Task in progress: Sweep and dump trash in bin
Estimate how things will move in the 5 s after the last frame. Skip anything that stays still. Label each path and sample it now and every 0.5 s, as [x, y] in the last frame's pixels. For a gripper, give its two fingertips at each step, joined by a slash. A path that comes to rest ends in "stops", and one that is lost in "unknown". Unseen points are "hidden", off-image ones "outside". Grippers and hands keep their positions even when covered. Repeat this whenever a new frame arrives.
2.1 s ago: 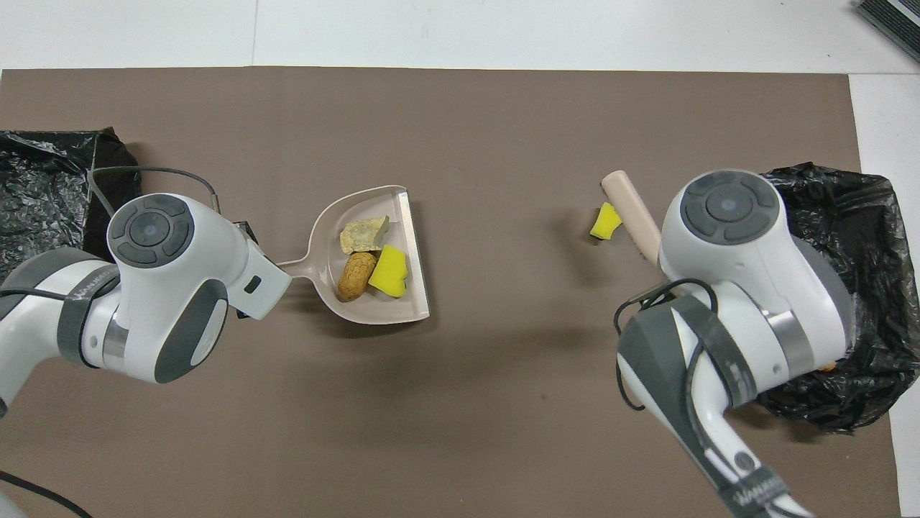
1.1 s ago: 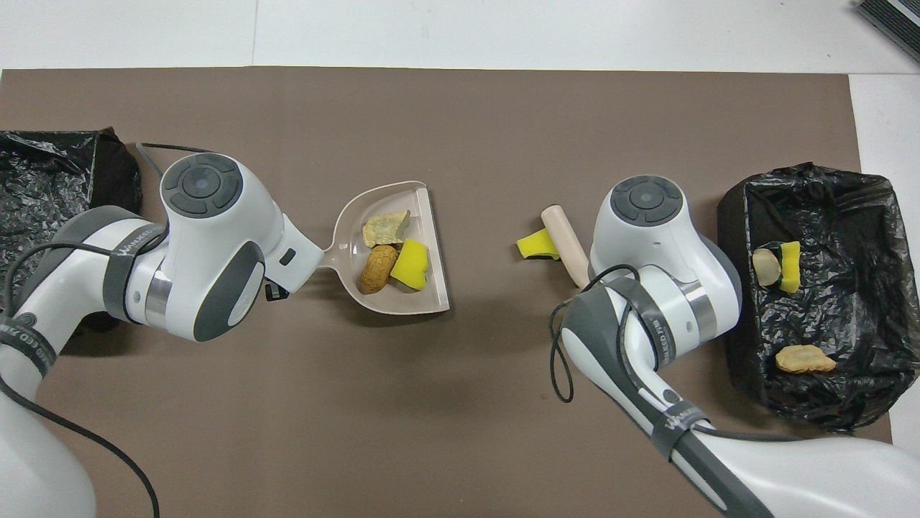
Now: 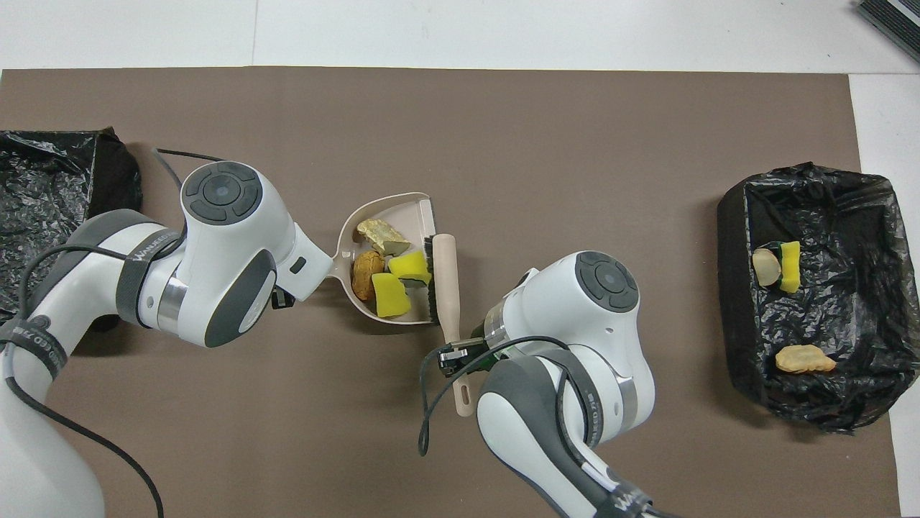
beige dustpan: [365, 260] [365, 263] [350, 261] [314, 250] [333, 265] [334, 274] [315, 260] [293, 241] [185, 200] [68, 178] [13, 195]
beige hand brush: [451, 325] [520, 314] [552, 307] [557, 327] [487, 342] [446, 350] [451, 379] [465, 417] [469, 428] [468, 424] [467, 419]
small yellow sponge piece: [410, 266] [441, 262] [441, 262] [435, 263] [434, 263] [402, 263] [381, 249] [359, 229] [256, 188] [127, 173] [41, 202]
yellow and green sponge piece: [390, 295] [397, 295] [382, 294] [346, 284] [366, 298] [367, 307] [348, 295] [325, 277] [225, 241] hidden hidden
brown nugget: [367, 275] [368, 278] [354, 275] [319, 263] [340, 278] [341, 287] [322, 274] [298, 255] [192, 220] hidden hidden
pale food chunk: [382, 236] [381, 237] [370, 235] [335, 222] [354, 237] [355, 247] [336, 233] [313, 213] [205, 174] hidden hidden
robot's left gripper: [289, 282]/[287, 264] [284, 280]/[283, 262] [235, 261]/[235, 242] [224, 259]/[224, 239] [255, 275]/[255, 256] [254, 283]/[255, 264] [248, 279]/[248, 260] [200, 246]/[201, 226] [64, 208]/[61, 186] outside outside
robot's right gripper: [463, 369]/[449, 370] [542, 361]/[527, 365] [589, 361]/[572, 363] [568, 369]/[553, 372] [499, 379]/[484, 382] [450, 393]/[435, 394] [473, 425]/[457, 427] [480, 478]/[464, 479] [478, 476]/[462, 478] [477, 466]/[462, 467] [475, 462]/[460, 463]

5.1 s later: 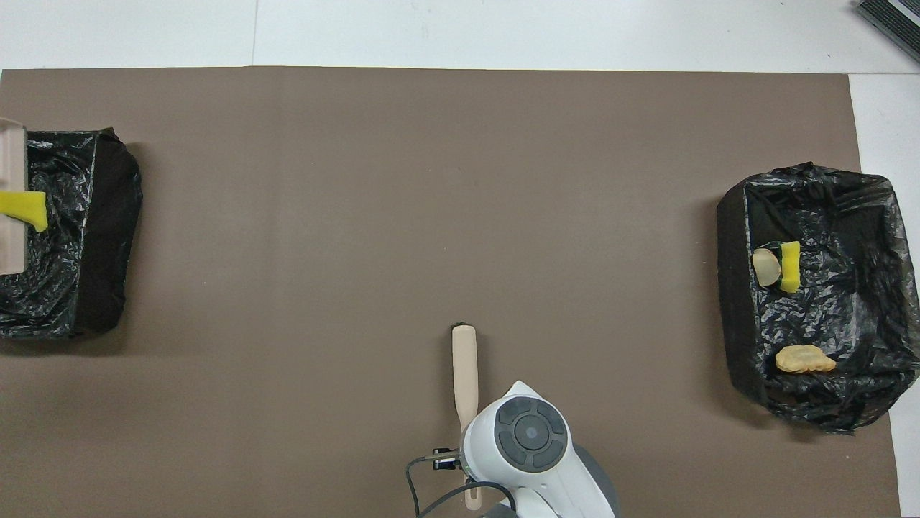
beige dustpan: [0, 199] [0, 224] hidden hidden hidden [14, 201] [149, 211] [308, 189] [385, 170] [423, 172] [438, 191]
small yellow sponge piece: [22, 209] [38, 230] [44, 234] [45, 235] [45, 235] [45, 235] hidden hidden [45, 235] stops
pale food chunk: hidden [0, 217] [11, 219] [9, 222] [11, 212] [11, 204] [3, 199] hidden [7, 207] stops
robot's left gripper: outside outside outside outside outside outside [41, 238]/[38, 215] [257, 262]/[243, 247] [364, 246]/[346, 238] [417, 242]/[398, 240] [455, 256]/[436, 257]
robot's right gripper: [476, 459]/[461, 460] [474, 456]/[460, 456] [492, 439]/[437, 445] [568, 354]/[512, 354] [630, 307]/[567, 305] [800, 259]/[726, 255] [908, 273]/[822, 266] [904, 274]/[820, 269] outside/[844, 289] stops

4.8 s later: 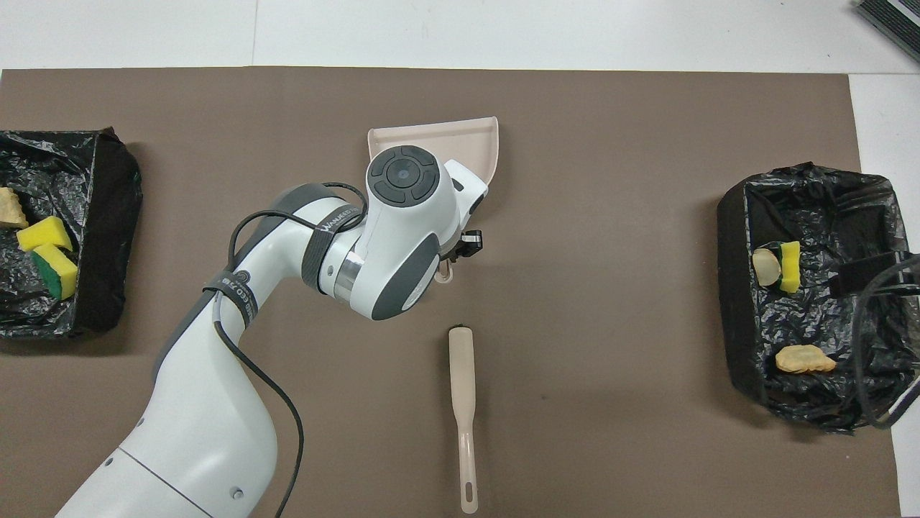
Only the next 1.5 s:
robot's left gripper: [451, 253]/[433, 255] [460, 253]/[425, 256] [334, 244]/[275, 242] [162, 241]/[88, 232]

